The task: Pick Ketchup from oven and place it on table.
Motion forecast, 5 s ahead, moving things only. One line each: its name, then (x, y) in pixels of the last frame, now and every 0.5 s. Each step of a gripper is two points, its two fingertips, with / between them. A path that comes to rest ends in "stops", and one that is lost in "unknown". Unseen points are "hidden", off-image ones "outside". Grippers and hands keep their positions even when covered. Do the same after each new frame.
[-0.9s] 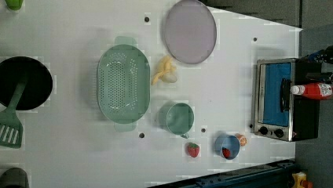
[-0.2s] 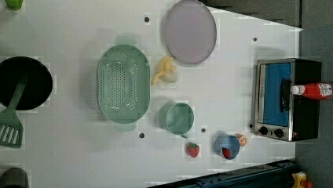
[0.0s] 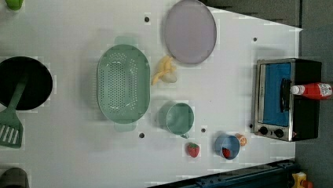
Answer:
black robot gripper: outside outside outside (321, 89)/(319, 110) (320, 90)/(319, 108) (320, 94)/(320, 106) (322, 89)/(321, 100) outside outside (267, 71)/(277, 86) (252, 78)/(263, 93)

